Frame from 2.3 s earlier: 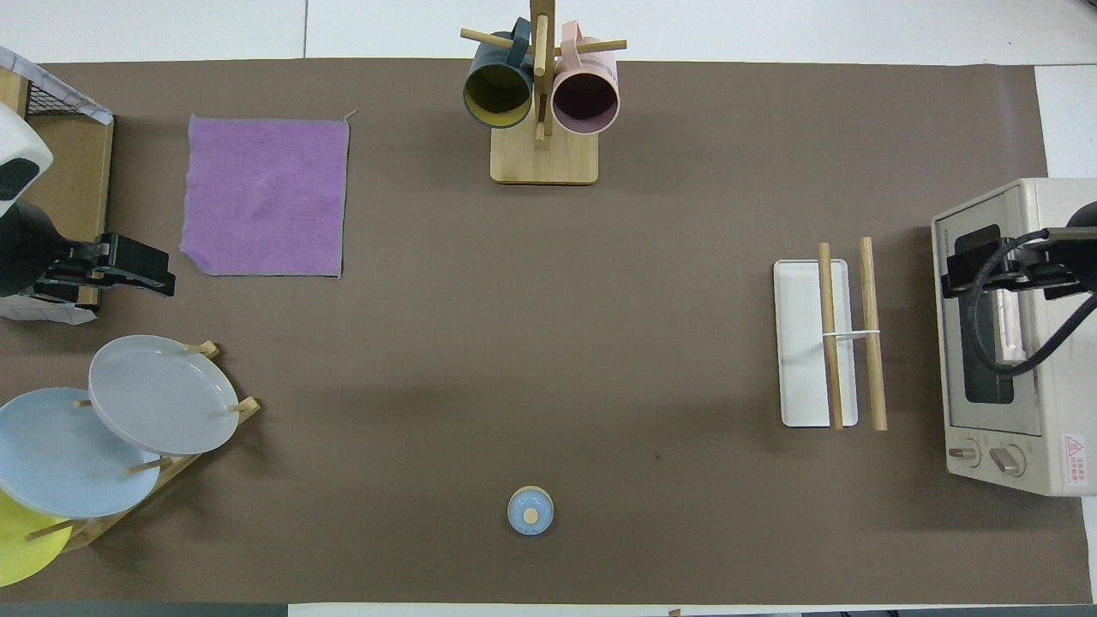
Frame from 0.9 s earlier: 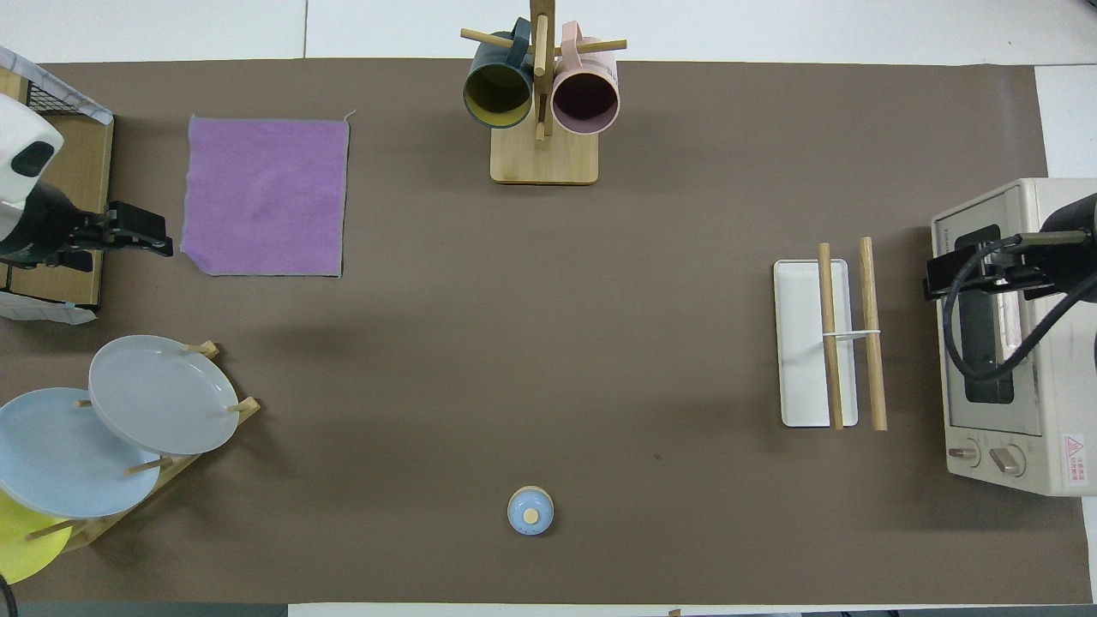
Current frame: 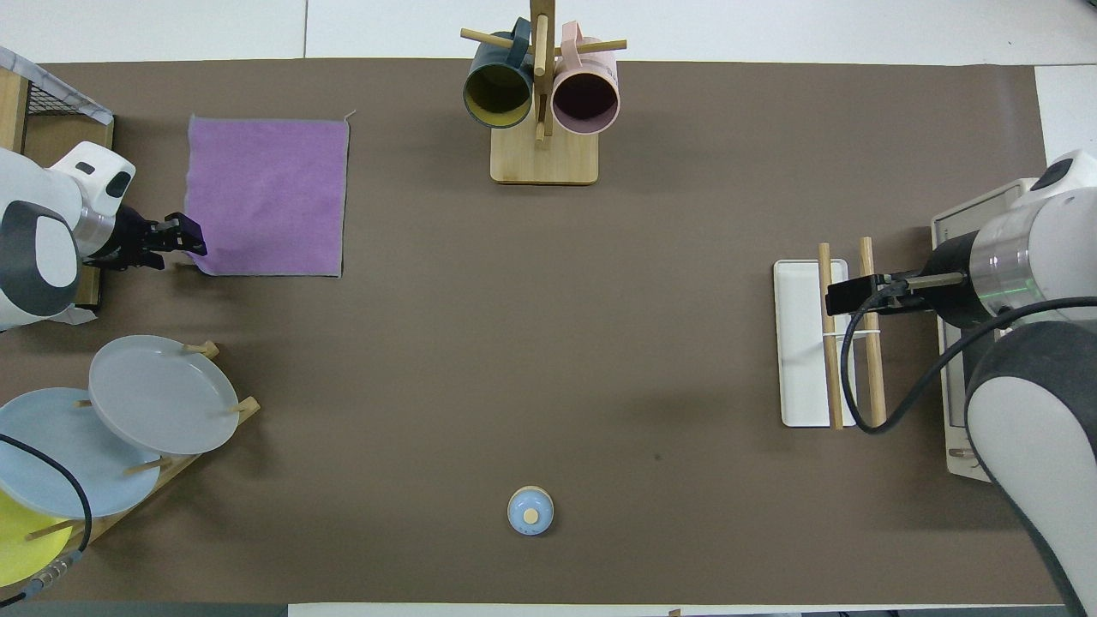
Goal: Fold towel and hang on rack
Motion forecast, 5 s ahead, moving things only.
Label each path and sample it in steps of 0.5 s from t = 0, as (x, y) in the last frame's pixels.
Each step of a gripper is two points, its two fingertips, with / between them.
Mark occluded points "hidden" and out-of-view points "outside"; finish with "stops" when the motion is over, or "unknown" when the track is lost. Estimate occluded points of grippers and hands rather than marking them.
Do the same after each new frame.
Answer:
purple and grey towel: (266, 195) (266, 195) (266, 195) (266, 195) (266, 195) (267, 195) (314, 199) (330, 204) stops
robot's left gripper: (197, 248)/(157, 261) (203, 252)/(169, 269) (195, 251)/(175, 262) (189, 246)/(173, 254) (183, 252)/(182, 253) (186, 237)/(185, 238) (325, 234)/(324, 234) (343, 268)/(338, 267) (310, 231)/(261, 234) (304, 229)/(256, 236) (320, 227)/(279, 234)
robot's right gripper: (912, 299)/(831, 304) (890, 307)/(810, 315) (890, 309)/(810, 317) (888, 309)/(808, 317) (887, 309)/(808, 317) (880, 310)/(800, 319) (880, 309)/(800, 318) (880, 306)/(800, 315) (880, 306)/(800, 315) (866, 308)/(786, 316) (859, 311)/(780, 320)

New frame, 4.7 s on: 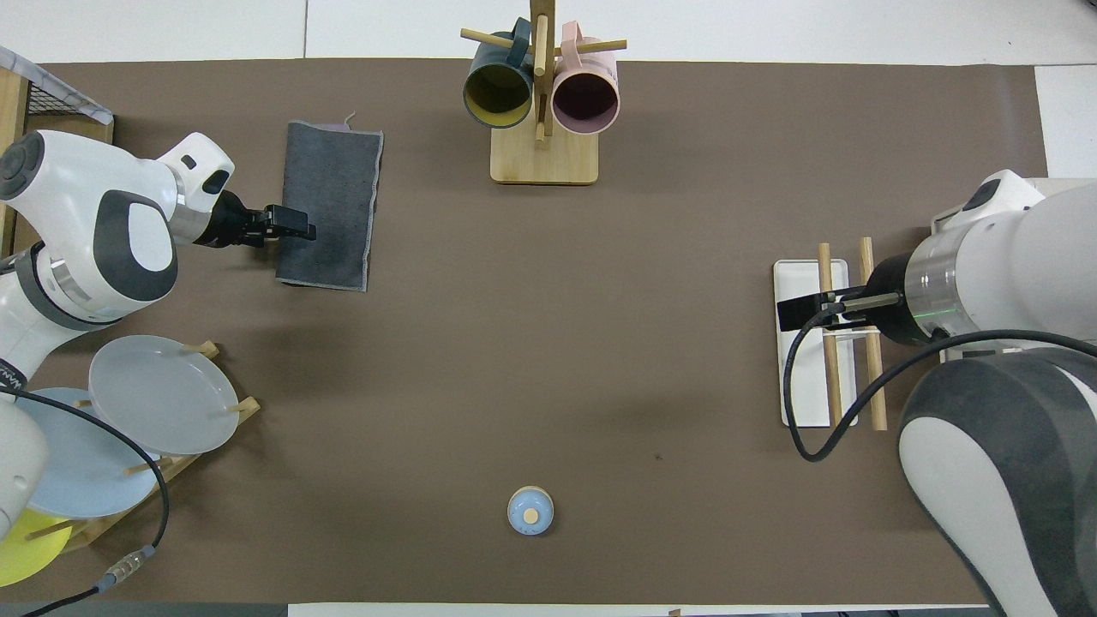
purple and grey towel: (329, 206) (330, 206) (331, 205) (322, 201) (337, 239) (368, 253) (404, 265) (427, 279) stops
robot's left gripper: (309, 230)/(261, 238) (317, 228)/(286, 234) (304, 232)/(303, 232) (299, 208)/(298, 209) (329, 210)/(328, 211) (359, 211)/(358, 213) (393, 225)/(394, 227) (416, 239)/(417, 240) stops
robot's right gripper: (864, 310)/(785, 318) (859, 311)/(780, 320) (859, 311)/(780, 320) (772, 335)/(703, 305) (675, 348)/(644, 267) (563, 365)/(556, 272) (490, 340)/(499, 249) (433, 361)/(441, 272) (447, 314)/(461, 225) (448, 316)/(457, 228) (478, 282)/(490, 193)

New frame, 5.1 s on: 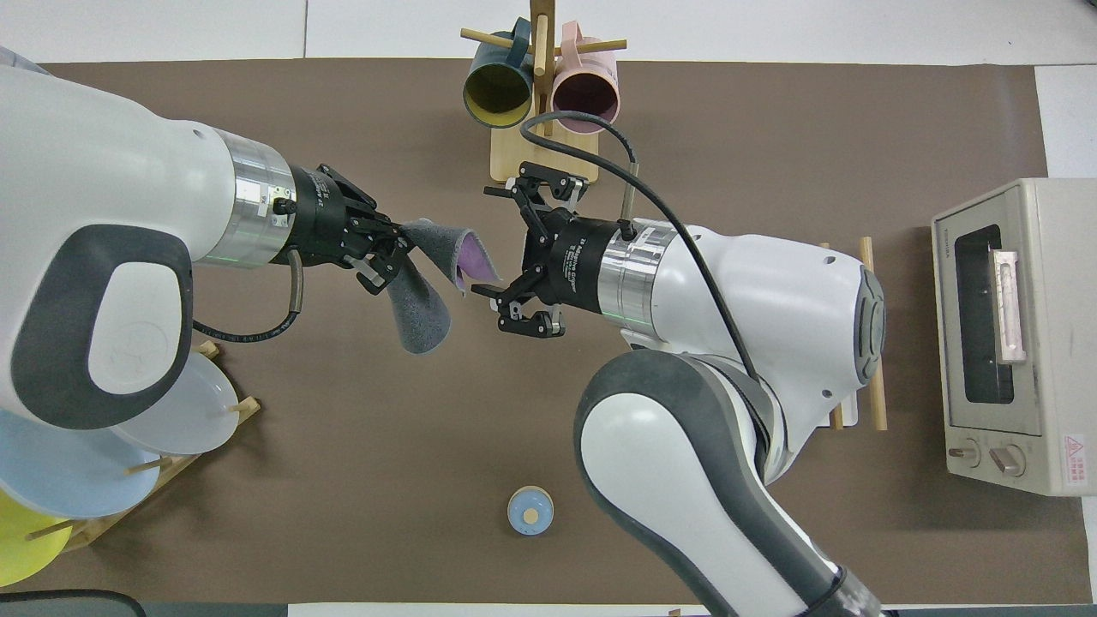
purple and grey towel: (434, 279) (434, 279) (433, 279) (428, 279) (426, 278) (433, 273) (490, 317) (715, 357) (777, 346) (833, 344) (839, 347)
robot's left gripper: (408, 236)/(409, 238) (407, 236)/(408, 238) (407, 236)/(408, 238) (406, 236)/(408, 237) (406, 236)/(407, 237) (372, 207)/(401, 257) (291, 172)/(305, 257) (223, 169)/(195, 247) (193, 201)/(118, 238) (165, 248)/(73, 265) (155, 281)/(58, 296)
robot's right gripper: (476, 284)/(488, 196) (445, 304)/(459, 216) (437, 289)/(450, 206) (432, 257)/(434, 238) (429, 253)/(429, 251) (433, 276)/(432, 275) (542, 321)/(540, 320) (724, 338)/(722, 338) (826, 330)/(824, 330) (880, 324)/(878, 325) (905, 329)/(904, 330)

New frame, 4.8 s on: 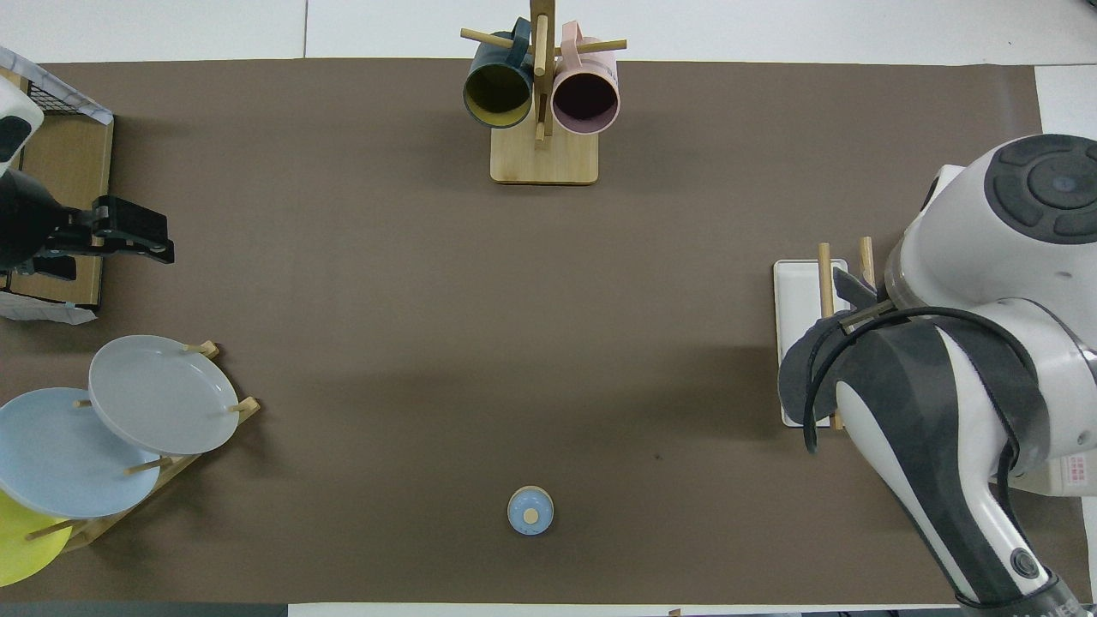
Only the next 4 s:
robot's right gripper: (895, 325)/(893, 326) (923, 335)/(920, 336) (943, 338)/(917, 352) (988, 304)/(910, 339) (1085, 285)/(984, 301) (1072, 272)/(973, 285) (1076, 272)/(976, 285) (1086, 271)/(986, 282) (1088, 272)/(989, 282)

